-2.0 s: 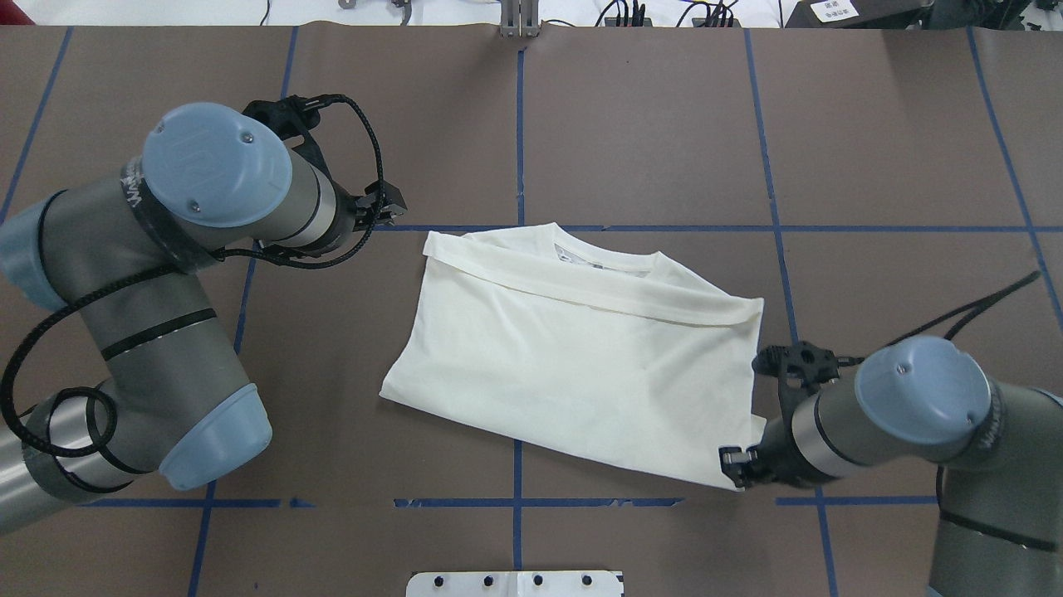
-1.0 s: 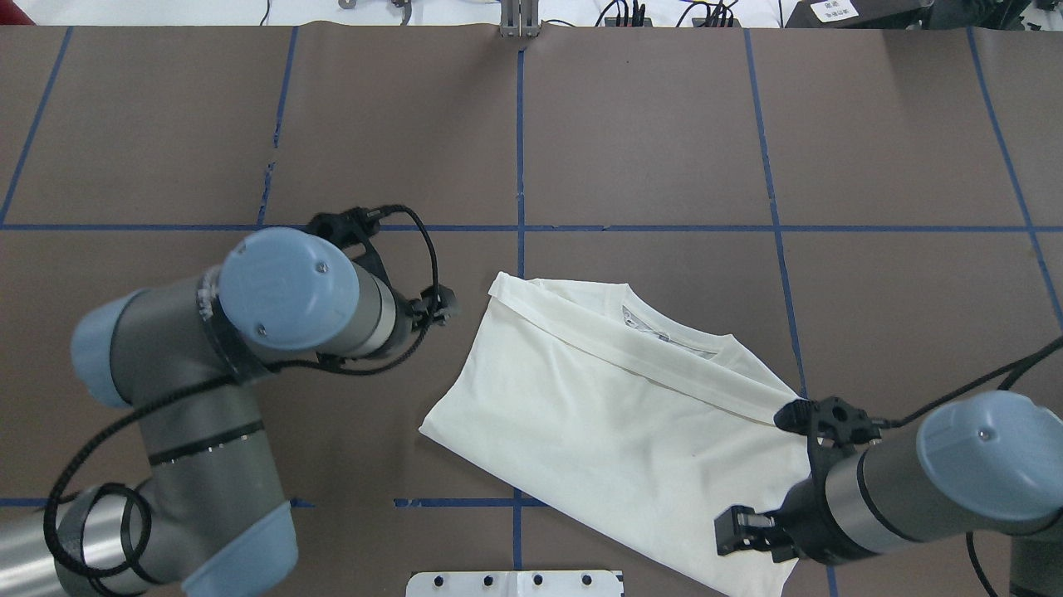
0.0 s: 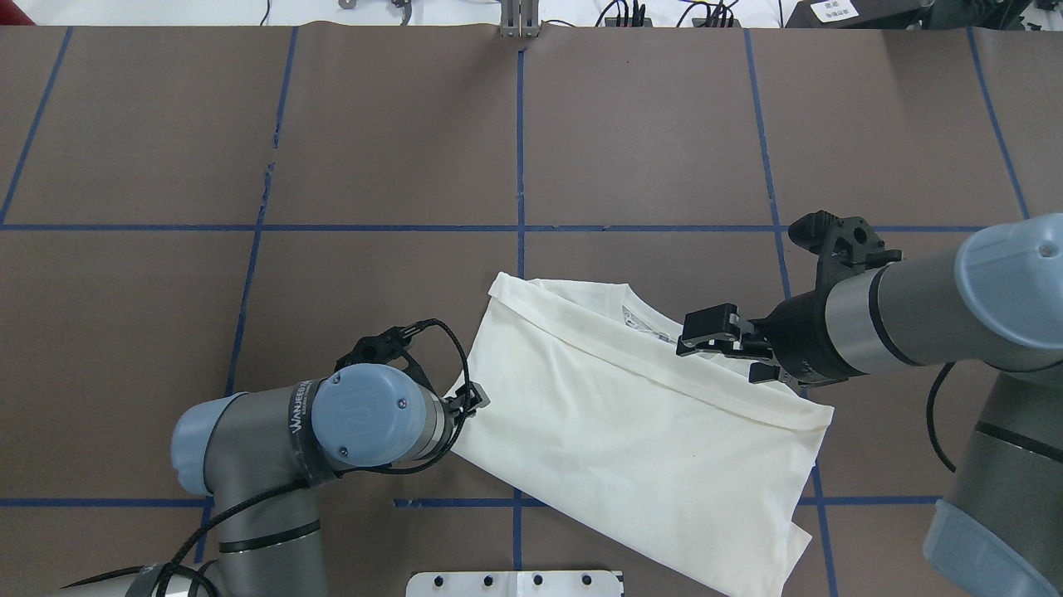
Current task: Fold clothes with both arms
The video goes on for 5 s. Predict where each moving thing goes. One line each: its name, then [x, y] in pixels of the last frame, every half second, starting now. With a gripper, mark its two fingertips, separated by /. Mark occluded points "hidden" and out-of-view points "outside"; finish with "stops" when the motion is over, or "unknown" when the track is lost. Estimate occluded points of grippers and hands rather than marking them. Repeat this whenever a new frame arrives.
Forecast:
white T-shirt: [640, 425] [640, 425] [632, 420] [601, 396] [549, 339] [529, 312] [516, 290] stops
robot's left gripper: [412, 444]/[467, 409] [420, 442]/[466, 413] [441, 422]/[442, 422] [418, 335]/[419, 334] [419, 221]/[419, 220] [438, 160]/[439, 160] [442, 147]/[443, 146] [443, 144]/[444, 144] [415, 127]/[454, 111] [376, 138]/[432, 122] [317, 209]/[389, 192]
robot's right gripper: [679, 346]/[745, 371] [674, 341]/[740, 366] [674, 341]/[740, 366] [677, 341]/[743, 366] [675, 341]/[742, 367] [674, 341]/[740, 367] [674, 341]/[740, 366] [673, 341]/[739, 367] [669, 342]/[735, 367] [630, 346]/[696, 367] [583, 358]/[651, 364]

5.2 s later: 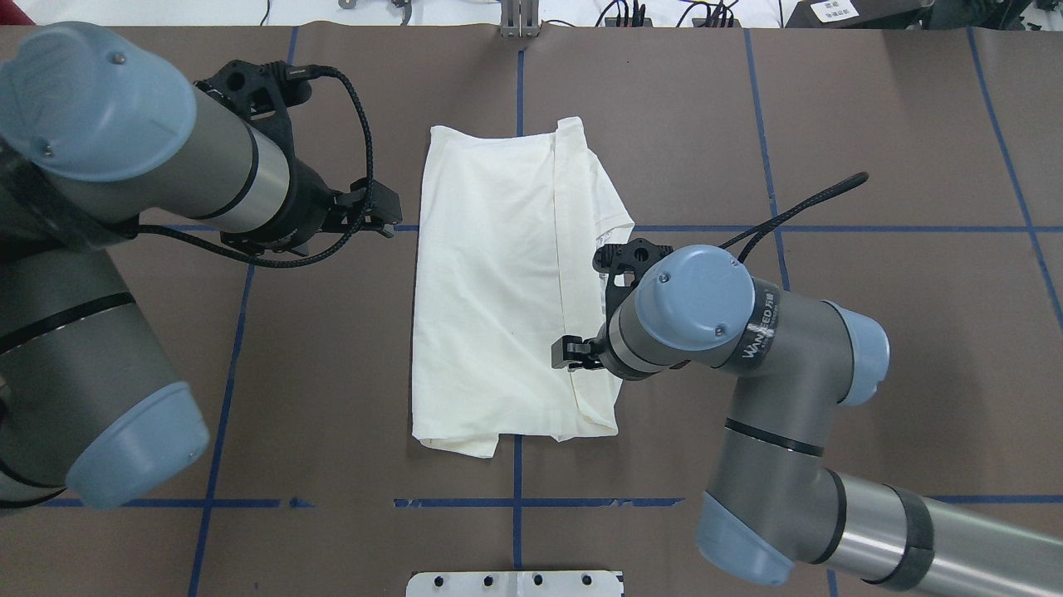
robot's left gripper: [309, 244]/[387, 228] [309, 272]/[388, 256] [315, 288]/[393, 272] [323, 301]/[401, 284] [323, 301]/[402, 285] [327, 303]/[405, 287] [332, 306]/[410, 289] [340, 321]/[418, 304] stops
robot's right gripper: [572, 364]/[638, 364] [558, 388]/[621, 382] [571, 401]/[634, 394] [581, 404]/[643, 396] [572, 406]/[635, 397] [574, 412]/[636, 403] [588, 404]/[650, 395] [611, 391]/[674, 383] [608, 391]/[671, 382] [590, 381]/[652, 371] [585, 373]/[646, 361]

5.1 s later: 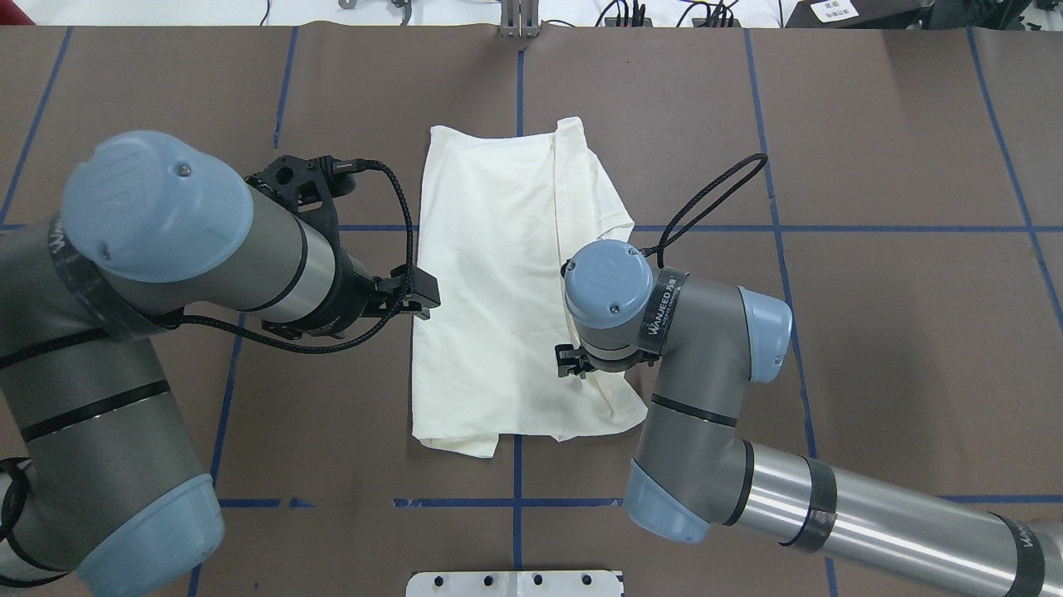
robot's right gripper: [585, 372]/[646, 360] [587, 372]/[648, 360] [595, 367]/[656, 355] [629, 351]/[690, 342] [657, 329]/[720, 316] [577, 295]/[637, 281] [550, 278]/[605, 260] [554, 289]/[585, 277] [558, 297]/[586, 286] [572, 294]/[579, 291] [581, 280]/[582, 280]

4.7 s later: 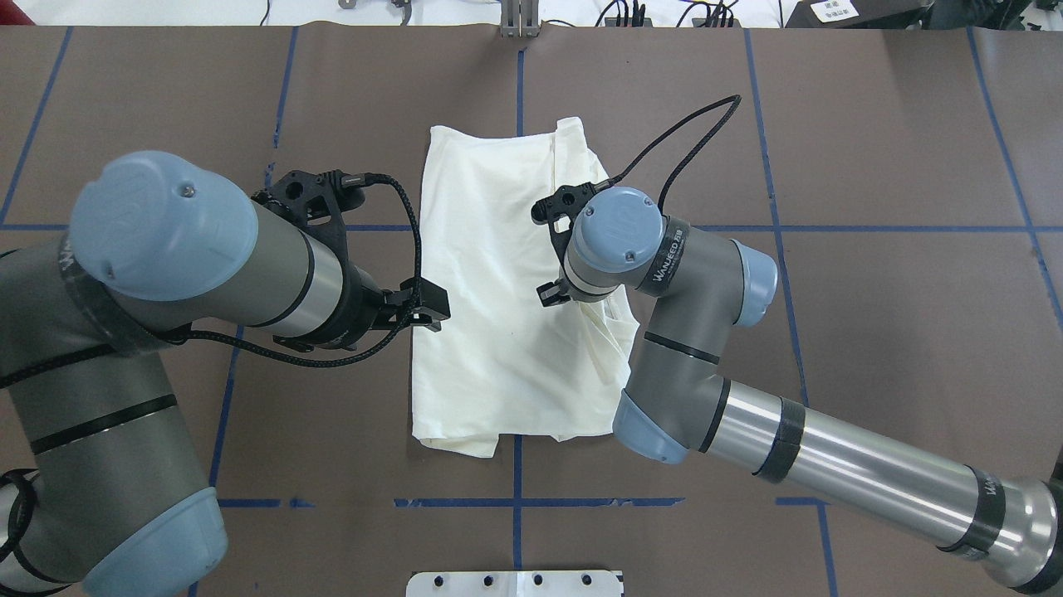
white T-shirt: [522, 290] [524, 290] [529, 291] [542, 293] [555, 295] [555, 295] [555, 295] [555, 295] [555, 295] [555, 295] [549, 305]
robot's left gripper: [357, 339]/[434, 322] [358, 339]/[435, 322] [363, 337]/[439, 321] [366, 337]/[441, 320] [371, 348]/[446, 330] [413, 401]/[473, 372] [417, 410]/[472, 383] [419, 440]/[470, 417] [441, 437]/[461, 428] [449, 433]/[452, 432] [441, 437]/[444, 436]
robot's right gripper: [575, 293]/[577, 292] [588, 273]/[589, 272] [637, 283]/[638, 283] [648, 296]/[672, 288] [612, 266]/[669, 249] [589, 257]/[652, 246] [582, 258]/[647, 252] [583, 257]/[649, 252] [584, 258]/[649, 252] [584, 262]/[650, 258] [562, 297]/[629, 306]

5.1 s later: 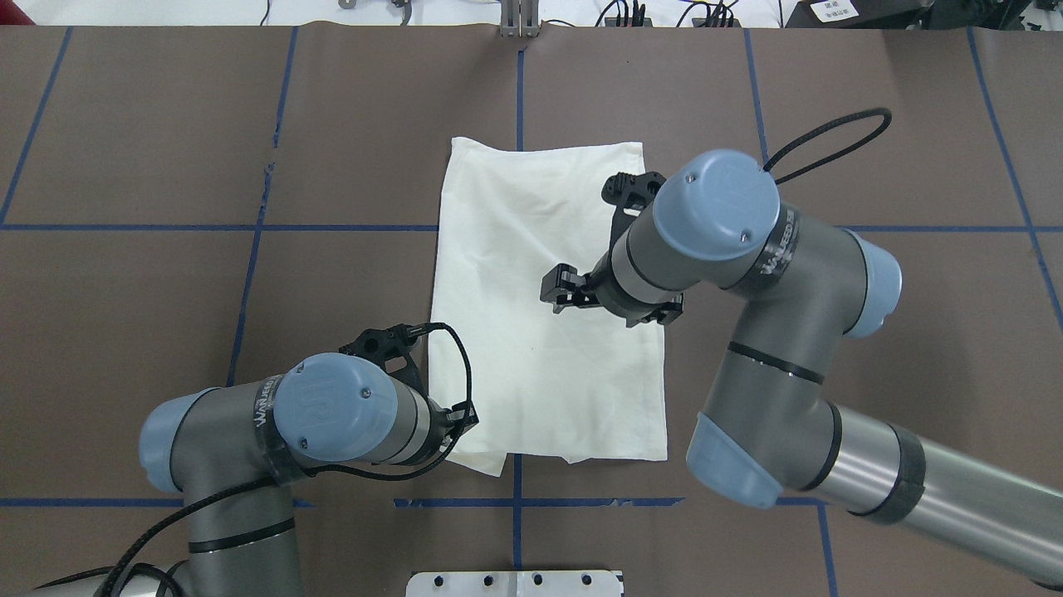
white T-shirt: [548, 307] [546, 307] [546, 307] [546, 307] [546, 307] [546, 307] [546, 307] [546, 307] [546, 308] [545, 309] [535, 348]
robot's left gripper: [440, 437]/[443, 436] [440, 439]/[444, 438] [442, 439]/[445, 438] [442, 439]/[445, 438] [442, 439]/[445, 438] [441, 439]/[444, 438] [442, 439]/[445, 438] [442, 439]/[445, 437] [442, 438]/[445, 437] [443, 439]/[446, 438] [445, 479]/[448, 478]
robot's right gripper: [560, 307]/[627, 319] [575, 377]/[636, 405] [595, 413]/[653, 442] [600, 425]/[658, 454] [596, 428]/[655, 457] [587, 428]/[646, 458] [590, 431]/[648, 460] [596, 435]/[642, 459] [602, 437]/[620, 447] [593, 428]/[595, 429] [585, 452]/[587, 453]

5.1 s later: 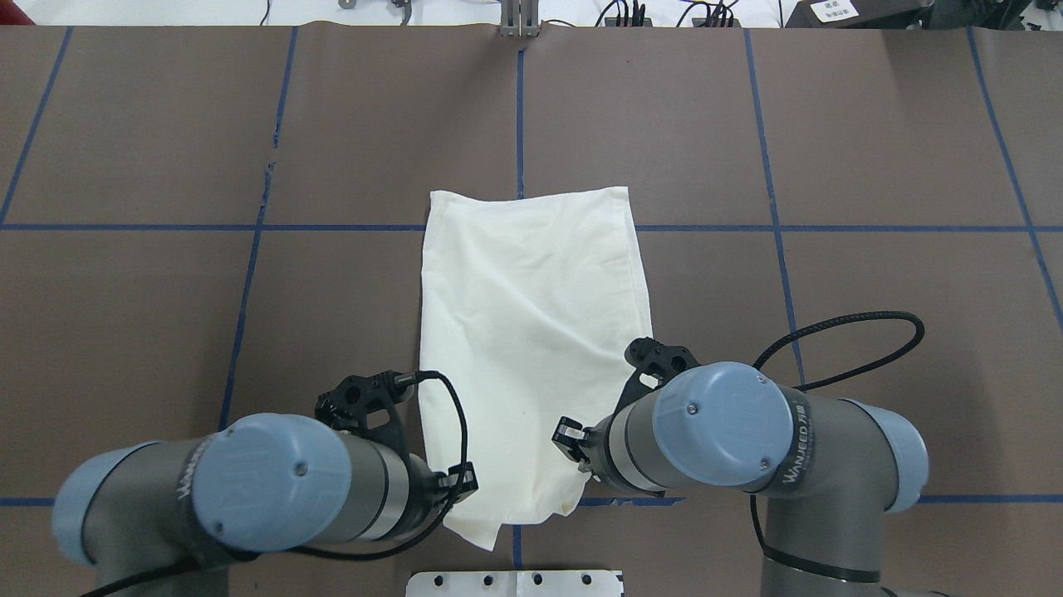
white T-shirt: [533, 357] [518, 404] [514, 374] [510, 330] [507, 307] [509, 305] [510, 303] [510, 303] [509, 308] [508, 315] [507, 322]
robot's left gripper: [442, 496]/[446, 495] [421, 561]/[424, 560] [405, 403]/[408, 402] [409, 275]/[412, 274] [384, 216]/[410, 205] [356, 210]/[413, 191] [376, 284]/[424, 256] [408, 322]/[454, 294] [435, 369]/[482, 343] [432, 423]/[481, 401] [374, 428]/[427, 412]
robot's right gripper: [586, 463]/[588, 464] [599, 509]/[602, 510] [576, 385]/[578, 386] [553, 261]/[556, 262] [558, 204]/[586, 215] [575, 150]/[633, 169] [602, 119]/[661, 135] [622, 108]/[681, 125] [627, 108]/[686, 124] [631, 107]/[690, 124] [642, 109]/[701, 124]

